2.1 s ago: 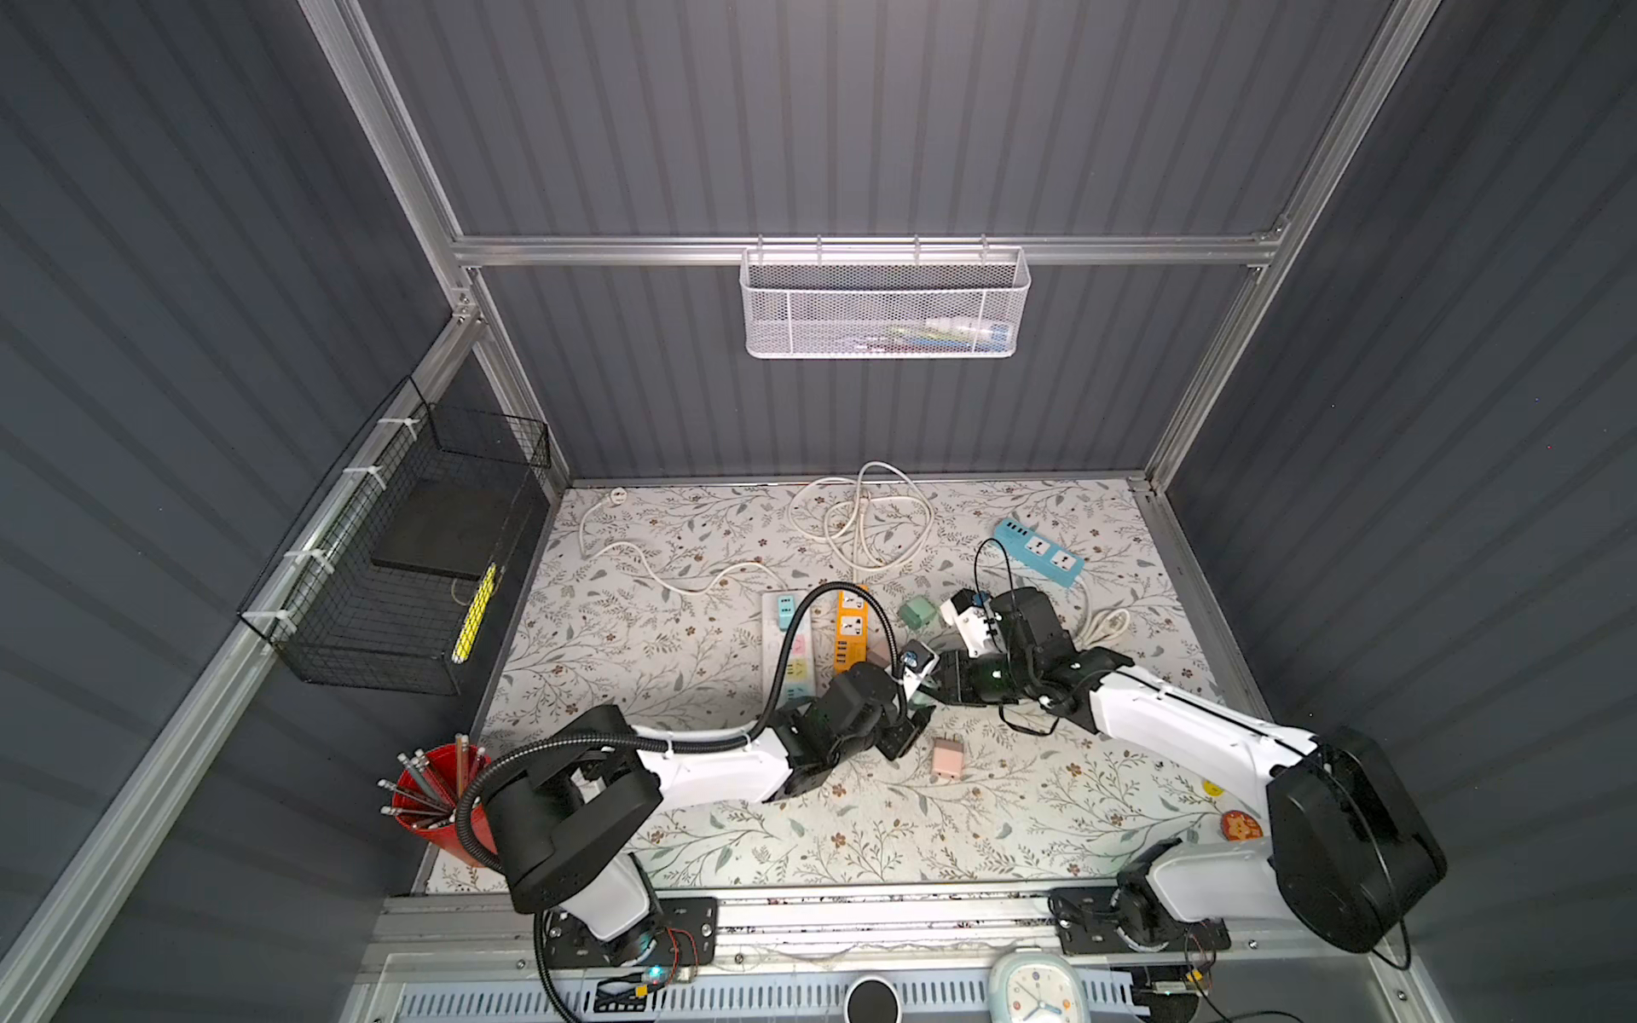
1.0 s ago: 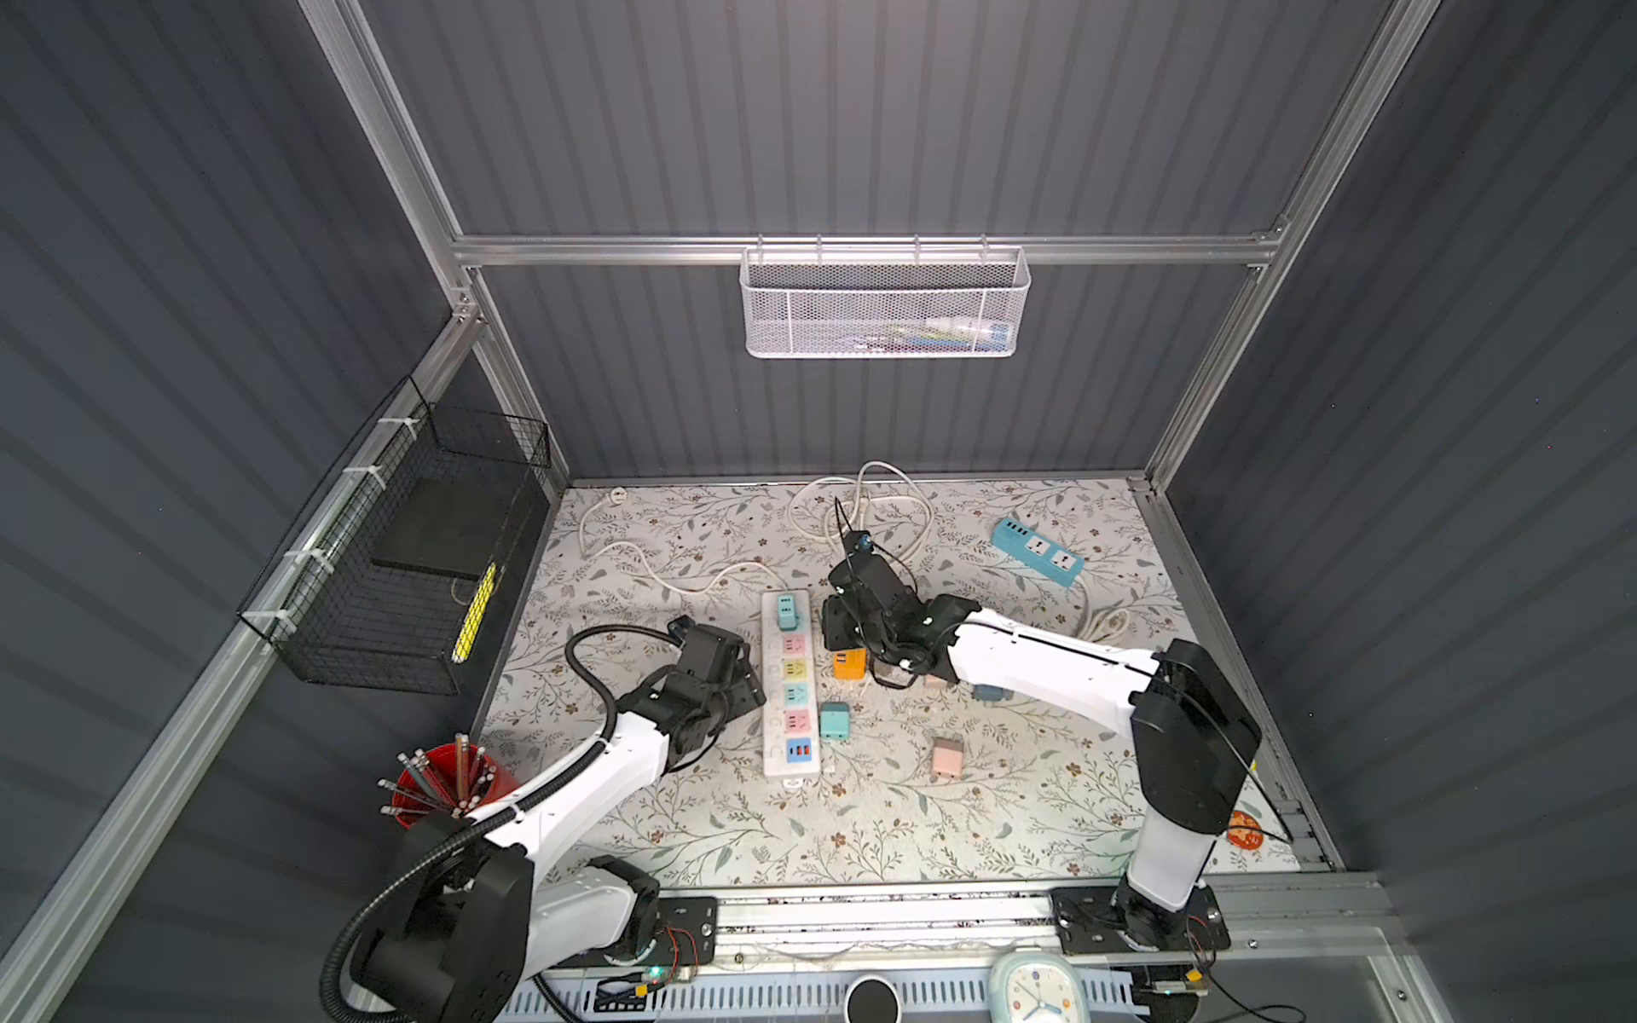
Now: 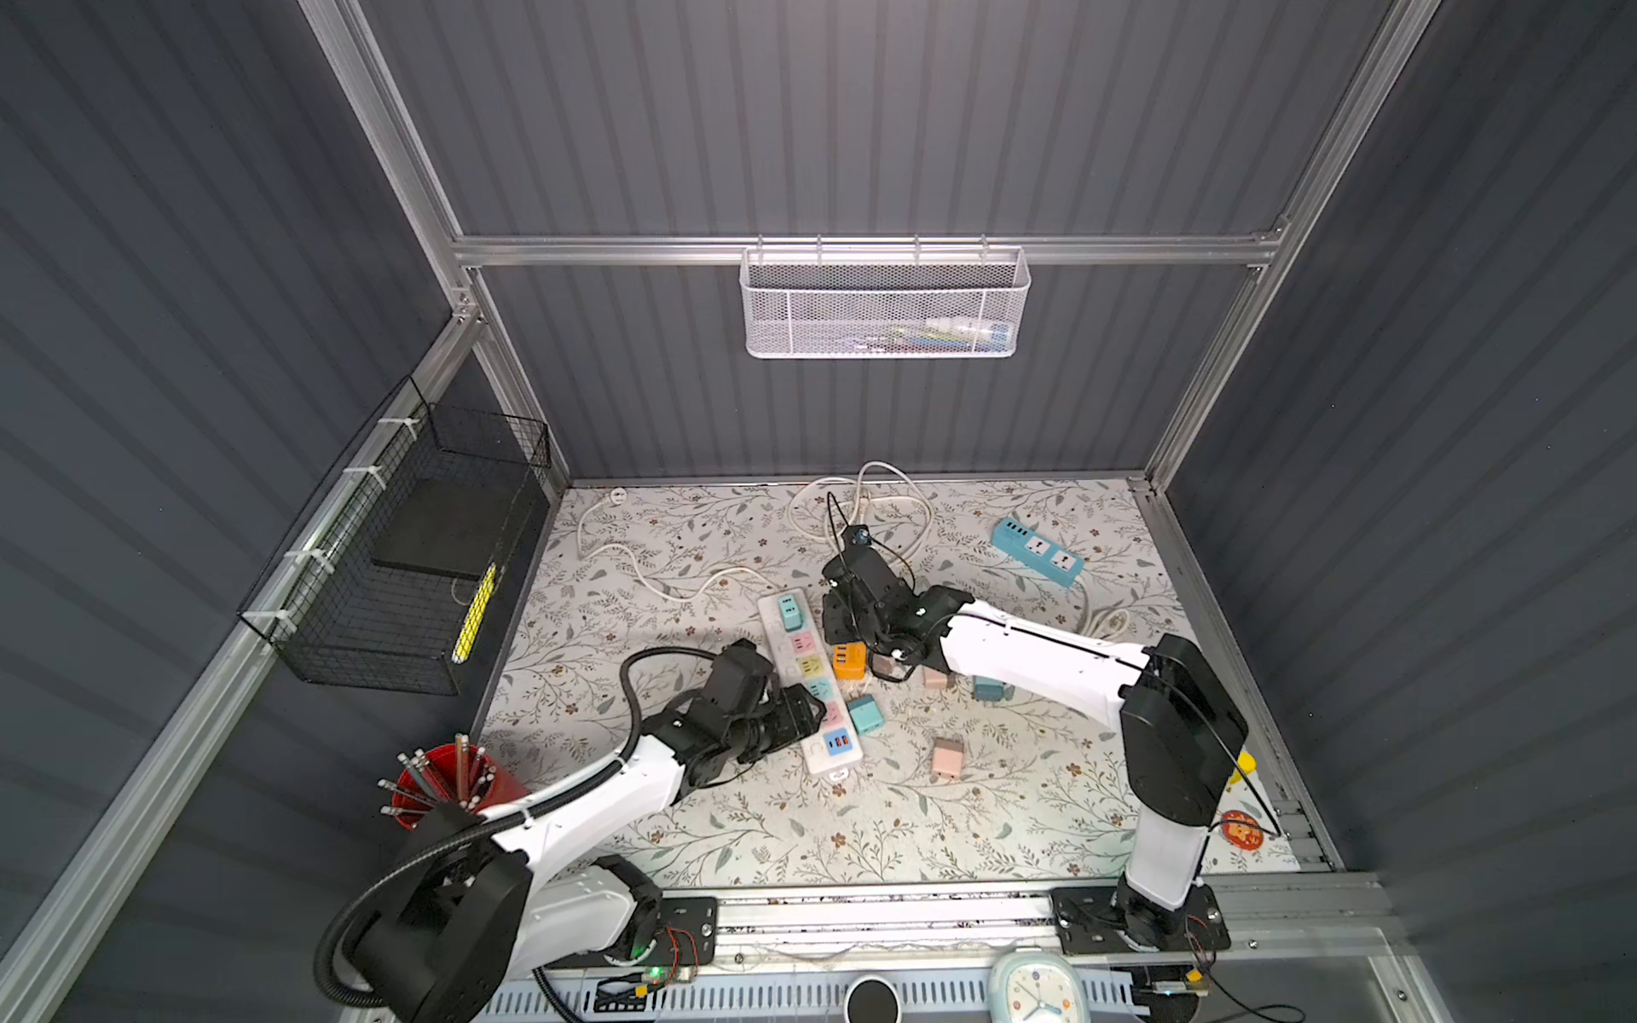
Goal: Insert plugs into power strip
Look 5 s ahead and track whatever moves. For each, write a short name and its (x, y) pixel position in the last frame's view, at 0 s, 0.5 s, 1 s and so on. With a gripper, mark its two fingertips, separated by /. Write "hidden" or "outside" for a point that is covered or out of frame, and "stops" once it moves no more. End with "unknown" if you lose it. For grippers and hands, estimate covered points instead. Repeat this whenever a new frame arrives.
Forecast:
robot's left gripper: (785, 727)/(823, 708) (710, 691)/(757, 661) (697, 691)/(745, 659) (696, 688)/(744, 657) (694, 687)/(743, 656) (692, 689)/(741, 657) (689, 691)/(740, 658) (690, 679)/(740, 646) stops
robot's right gripper: (828, 607)/(845, 606) (804, 614)/(820, 611) (795, 623)/(811, 619) (792, 629)/(808, 625) (788, 632)/(804, 628) (785, 634)/(800, 630) (777, 656)/(810, 645) (770, 613)/(807, 601) (786, 626)/(818, 615) (790, 628)/(823, 619) (784, 612)/(818, 602)

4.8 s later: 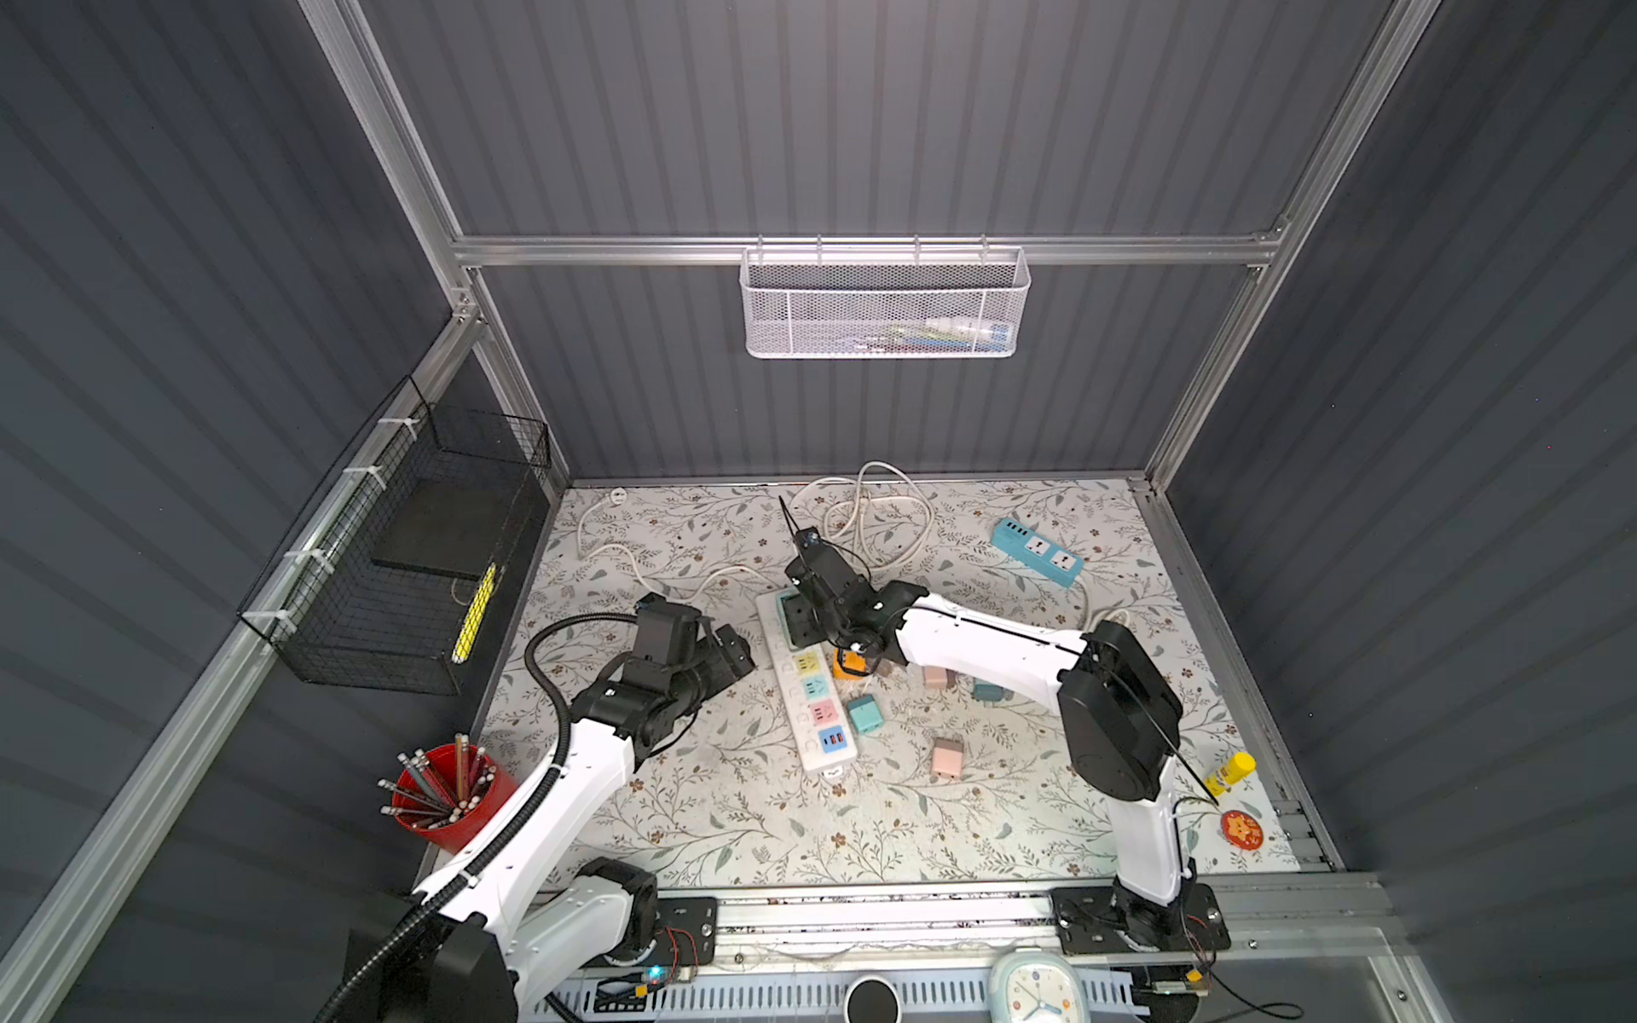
robot's left gripper: (694, 678)/(745, 645) (695, 678)/(746, 646) (703, 670)/(753, 639) (714, 671)/(764, 643) (711, 661)/(763, 633) (709, 654)/(762, 627) (710, 655)/(763, 627) (712, 655)/(764, 627) (726, 654)/(776, 628) (732, 656)/(780, 630) (745, 658)/(793, 635)
robot's right gripper: (785, 614)/(819, 603) (792, 624)/(825, 615) (815, 620)/(849, 610) (861, 753)/(889, 741) (827, 746)/(853, 735) (804, 732)/(838, 719) (803, 739)/(841, 728) (799, 728)/(841, 716) (849, 717)/(887, 702) (854, 723)/(882, 712) (869, 747)/(898, 734)

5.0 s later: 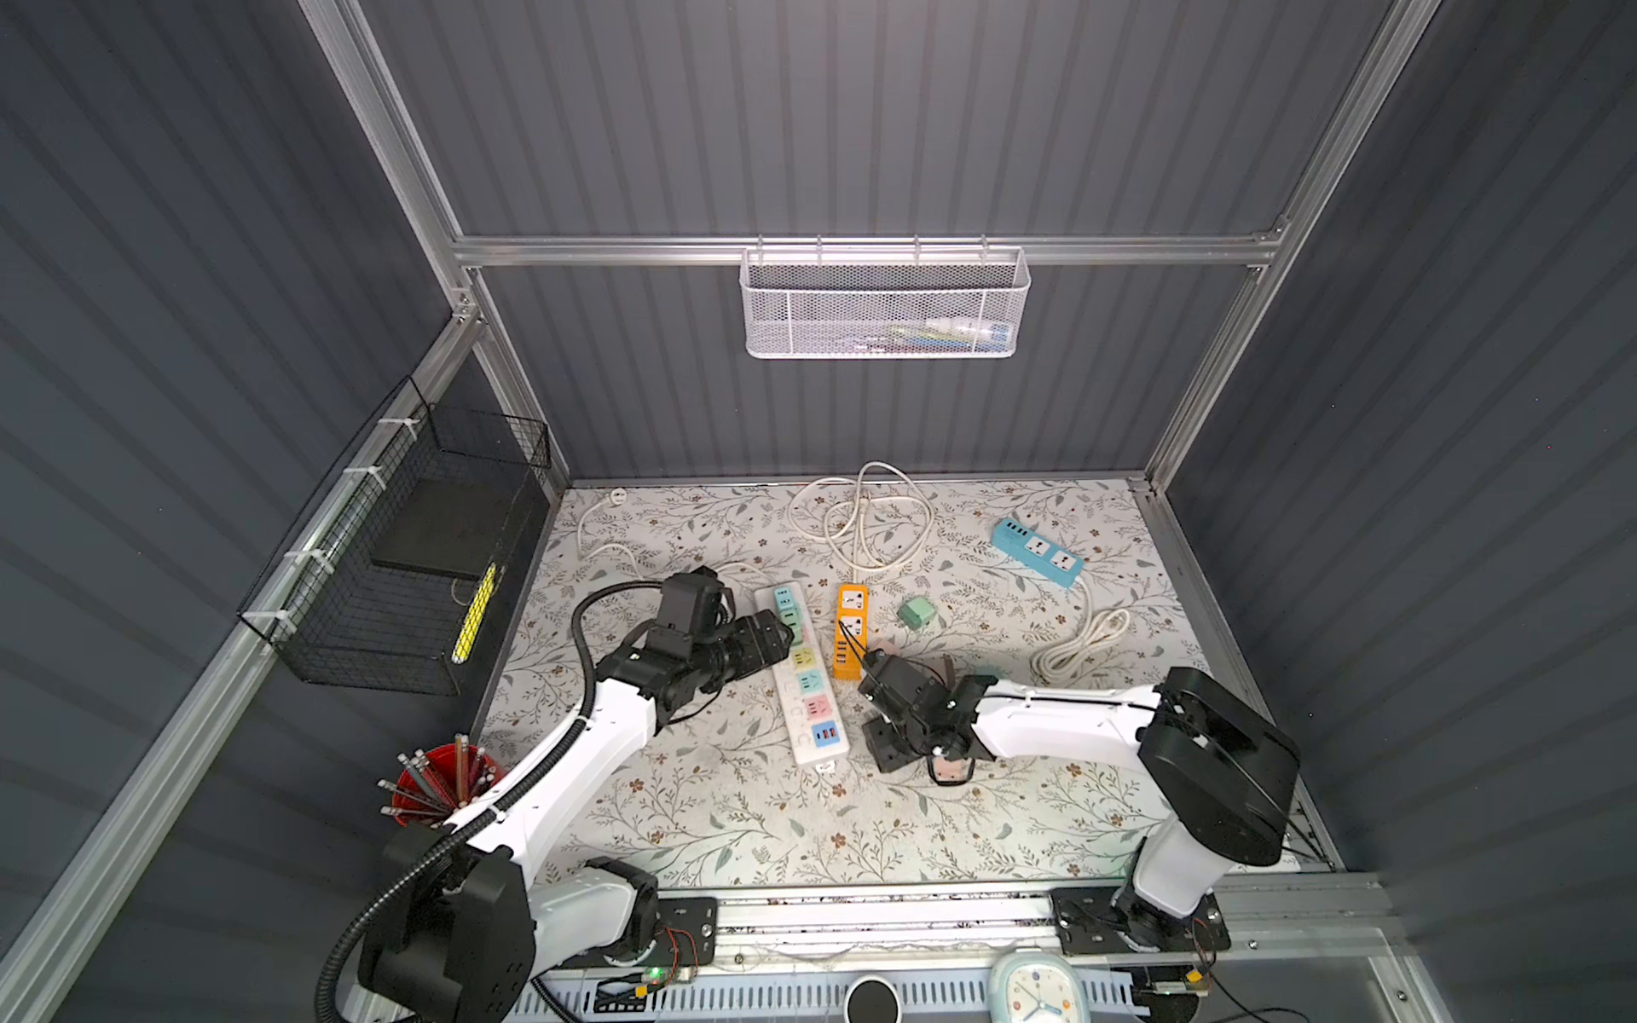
teal plug: hidden (888, 716) hidden hidden hidden hidden hidden hidden (903, 693) stops
robot's left gripper: (745, 658)/(792, 635) (771, 655)/(819, 639) (807, 635)/(854, 635) (862, 678)/(905, 709) (877, 688)/(910, 724) (875, 704)/(900, 735) (881, 704)/(903, 730) (886, 704)/(905, 725) (878, 700)/(898, 720) (895, 694)/(914, 717) (906, 688)/(924, 712)
robot's right gripper: (869, 747)/(898, 734) (895, 737)/(933, 725) (909, 693)/(951, 686) (962, 662)/(999, 668) (964, 667)/(1001, 674) (963, 665)/(999, 671) (963, 666)/(999, 672) (964, 667)/(1000, 673) (960, 667)/(993, 672) (921, 677)/(952, 678) (903, 688)/(928, 688)

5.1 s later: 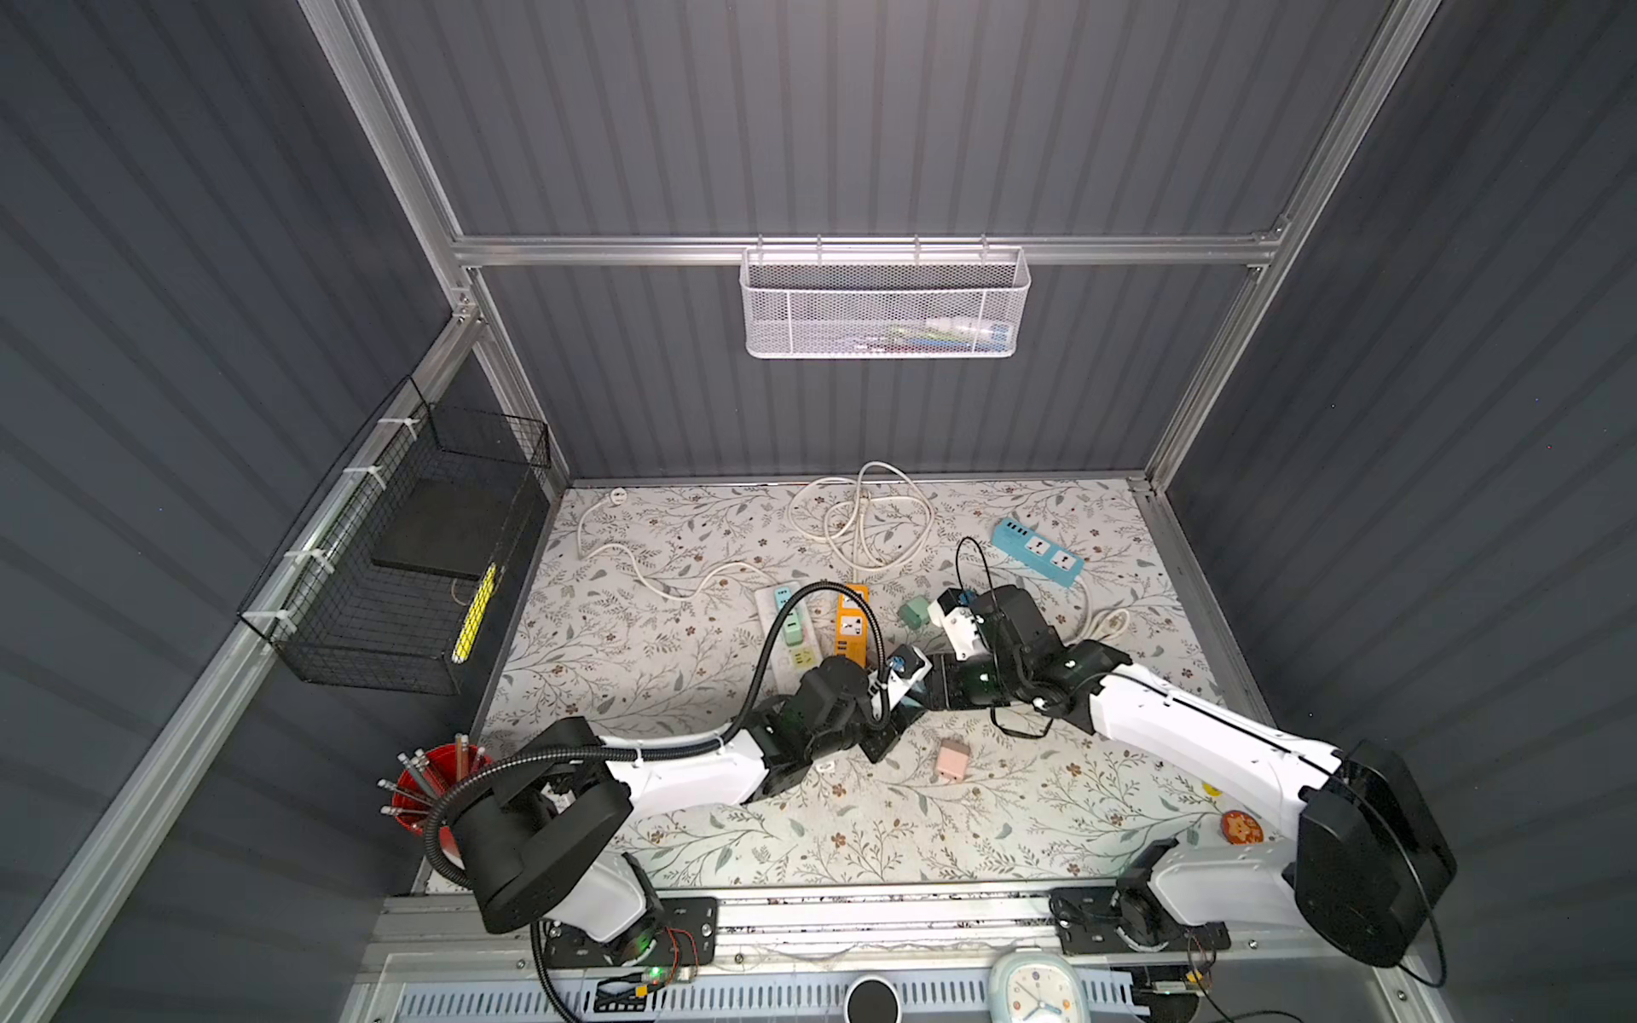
teal plug: (916, 693) (916, 693) (898, 675) hidden hidden hidden hidden hidden hidden hidden (798, 655)
robot's left gripper: (906, 688)/(924, 712) (906, 687)/(924, 711) (868, 653)/(910, 688) (701, 645)/(761, 631) (680, 668)/(741, 646) (683, 669)/(744, 648) (681, 670)/(743, 647) stops
robot's right gripper: (901, 690)/(924, 690) (901, 690)/(915, 690) (894, 666)/(908, 666) (828, 632)/(844, 629) (797, 632)/(813, 629) (794, 639)/(810, 636) (790, 646)/(806, 642) (788, 648)/(805, 645) (785, 654)/(806, 649) (770, 654)/(810, 642) (779, 626)/(819, 615)

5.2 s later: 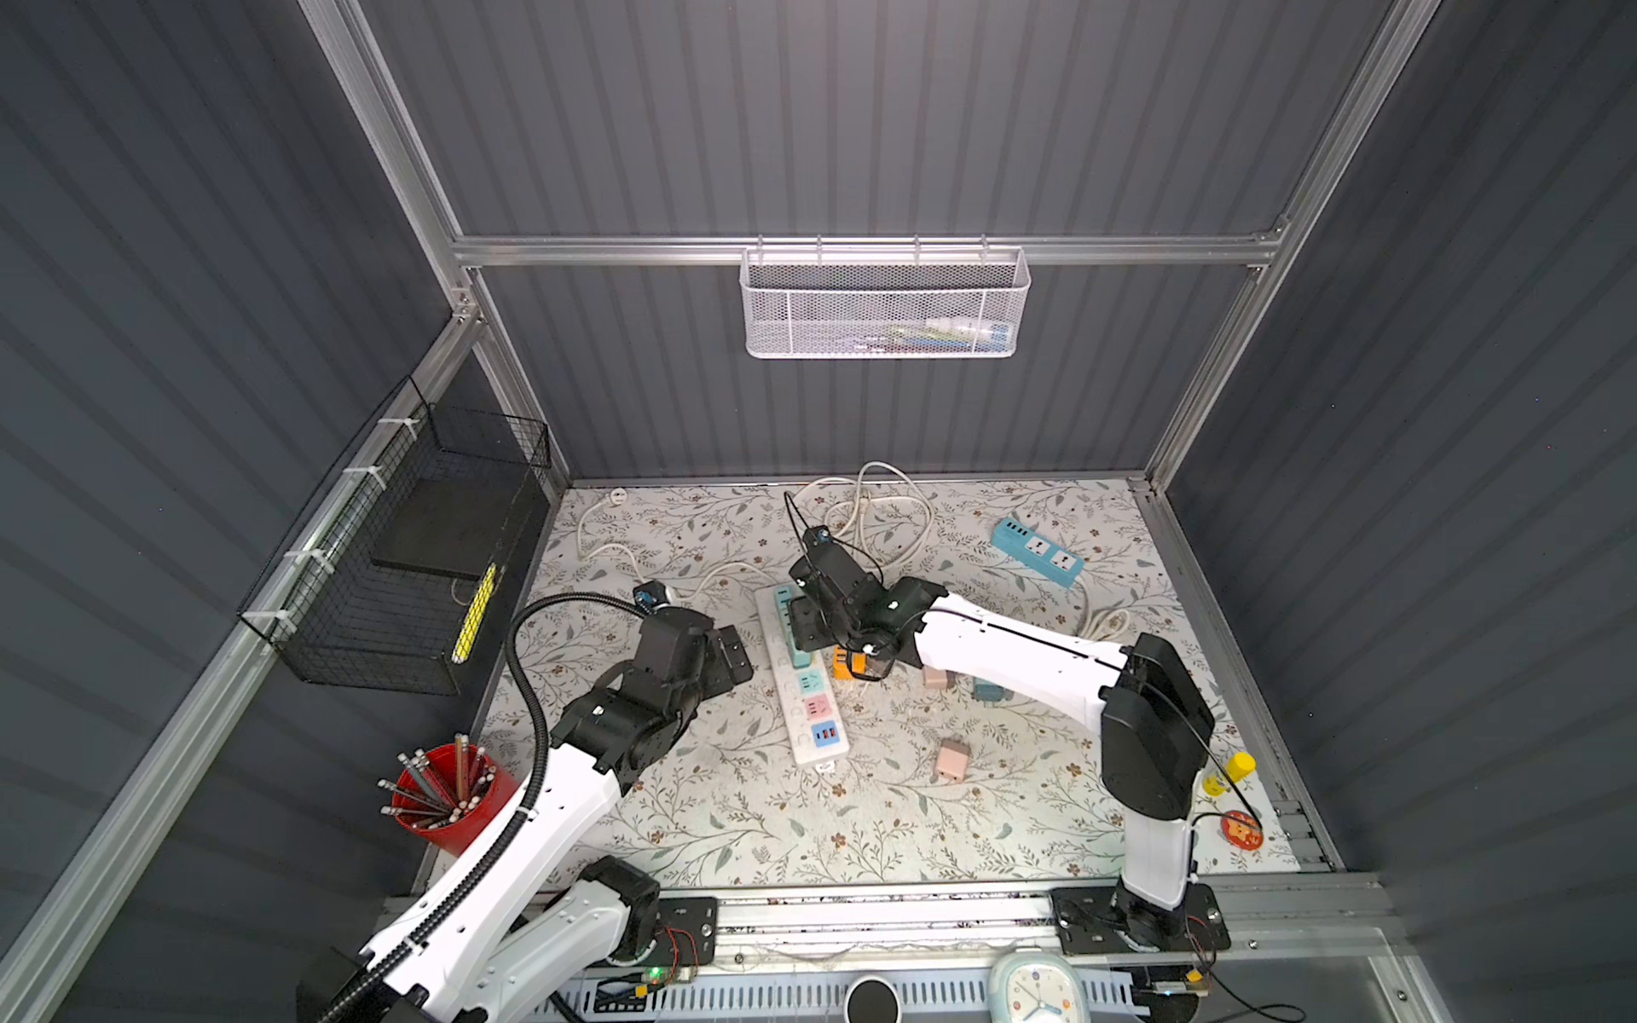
pink plug: (952, 760) (952, 760) (952, 760) (952, 760) hidden hidden hidden hidden hidden (934, 729) (934, 719)
robot's left gripper: (671, 665)/(736, 640) (672, 665)/(737, 640) (682, 666)/(746, 643) (762, 662)/(821, 657) (792, 653)/(849, 652) (788, 653)/(847, 652) (785, 651)/(845, 650) (789, 649)/(848, 648) (798, 642)/(856, 641) (811, 637)/(868, 636) (846, 639)/(900, 647)
robot's right gripper: (789, 618)/(827, 609) (797, 646)/(831, 637) (803, 636)/(841, 626) (923, 698)/(969, 693) (935, 761)/(986, 764) (924, 754)/(966, 755) (894, 751)/(933, 742) (913, 775)/(960, 761) (932, 762)/(980, 752) (953, 751)/(1003, 746) (949, 713)/(997, 713)

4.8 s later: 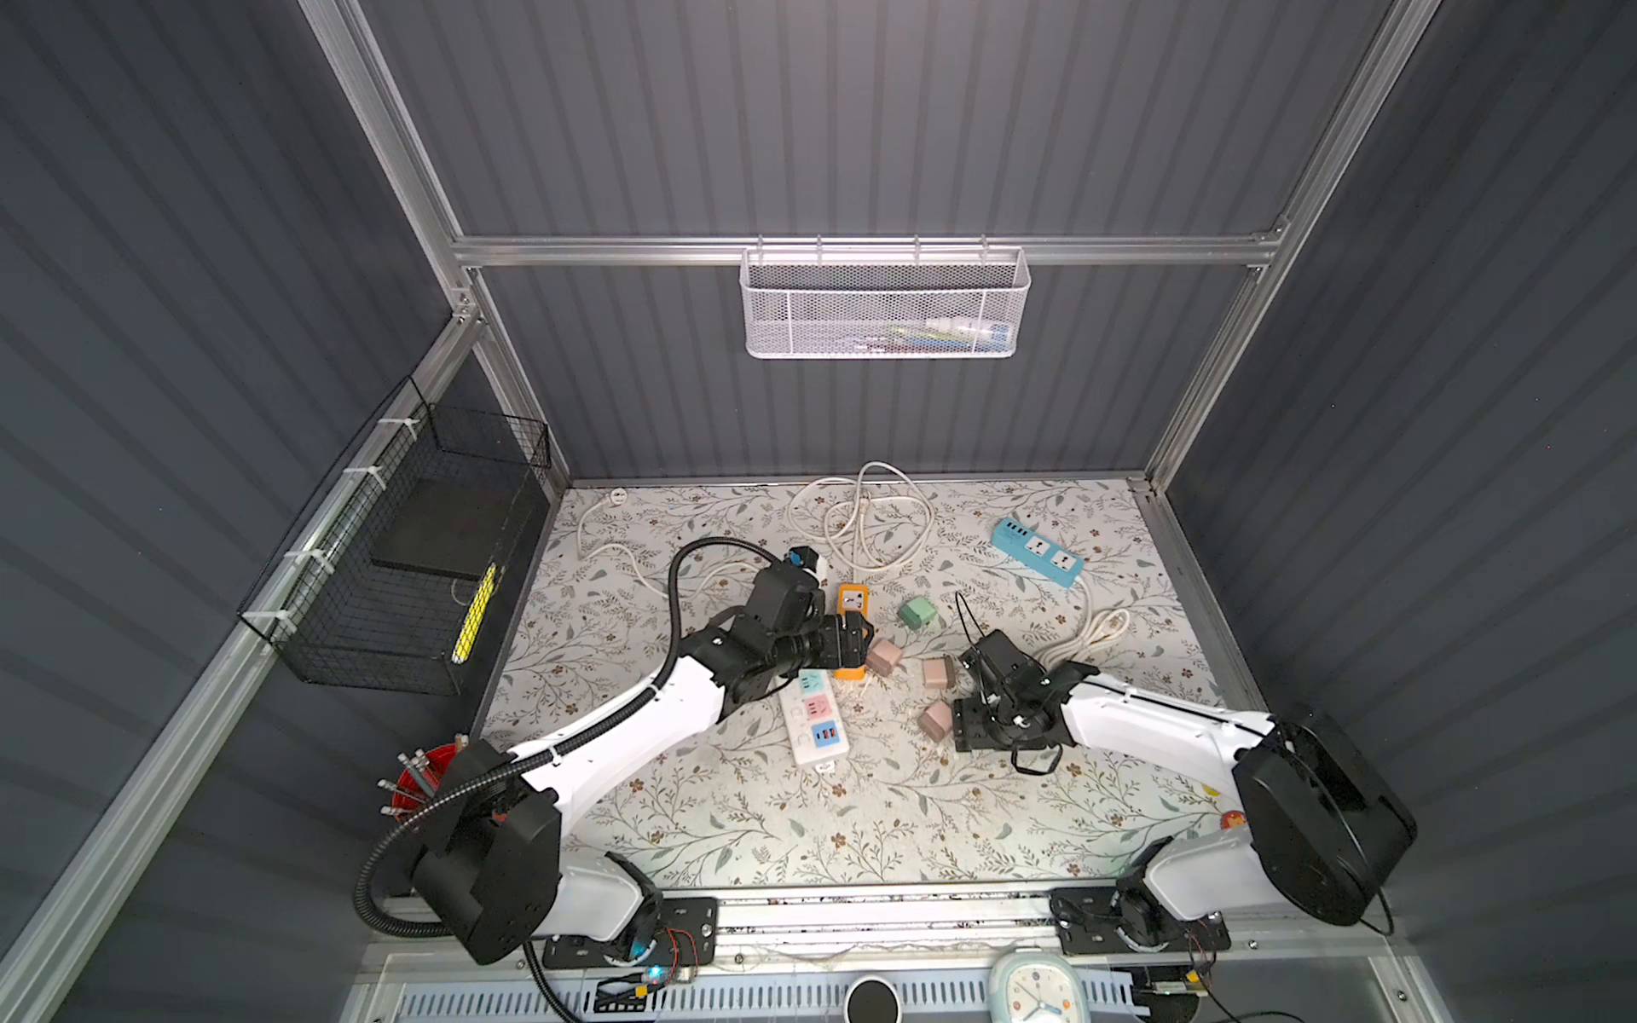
robot's left gripper: (820, 633)/(873, 632) (860, 634)/(924, 654) (889, 623)/(941, 644) (920, 691)/(966, 722) (909, 710)/(946, 736) (915, 710)/(943, 729) (909, 713)/(932, 731) (924, 704)/(943, 726) (942, 696)/(959, 722) (943, 695)/(960, 721) (918, 666)/(957, 713)
robot's right gripper: (956, 733)/(1004, 732) (959, 689)/(1007, 689) (997, 673)/(1046, 679) (1018, 683)/(1063, 697) (1015, 684)/(1059, 698) (1014, 686)/(1058, 700) (1005, 687)/(1046, 700) (976, 688)/(1006, 693) (942, 703)/(967, 703) (940, 702)/(954, 702) (936, 690)/(949, 690)

